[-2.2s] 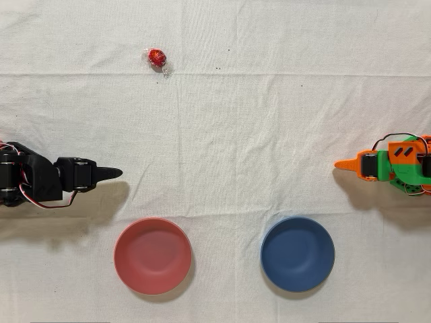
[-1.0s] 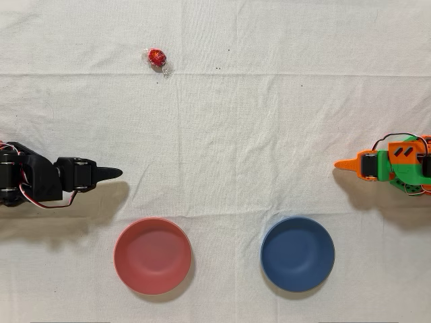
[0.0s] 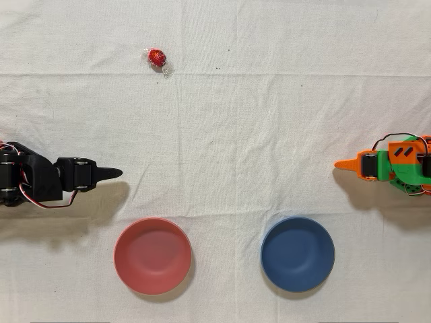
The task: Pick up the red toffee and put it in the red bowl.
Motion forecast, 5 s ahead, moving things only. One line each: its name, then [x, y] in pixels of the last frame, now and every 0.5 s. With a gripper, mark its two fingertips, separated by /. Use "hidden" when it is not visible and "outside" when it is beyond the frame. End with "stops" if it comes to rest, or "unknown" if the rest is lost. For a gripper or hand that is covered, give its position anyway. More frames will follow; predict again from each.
gripper: [119, 172]/[119, 172] [118, 173]/[118, 173] [115, 162]/[115, 162] [137, 123]/[137, 123] [138, 101]/[138, 101] [147, 85]/[147, 85] [149, 72]/[161, 52] [150, 56]/[163, 33] [153, 62]/[167, 41] [156, 68]/[170, 48] [155, 68]/[170, 49]

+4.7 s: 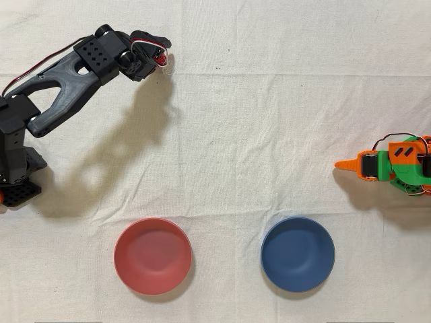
red wrapped toffee: [158, 59] [158, 58] [158, 58] [158, 62] [158, 81] [157, 100] [166, 159] [166, 217] [154, 265] [160, 261] [170, 245]
gripper: [155, 67]/[169, 47] [154, 66]/[169, 47] [155, 66]/[165, 53] [154, 67]/[161, 58] [149, 69]/[156, 60] [153, 95]/[159, 85] [168, 162]/[176, 154] [169, 218]/[179, 213] [154, 272]/[165, 271] [150, 272]/[161, 272] [145, 271]/[168, 271]

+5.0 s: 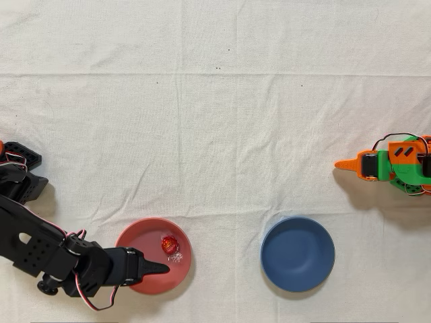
gripper: [145, 271]/[168, 271] [141, 277]/[155, 277] [121, 254]/[121, 254] [106, 205]/[106, 205] [105, 186]/[105, 186] [122, 182]/[122, 182] [124, 167]/[124, 167] [120, 167]/[120, 167] stops

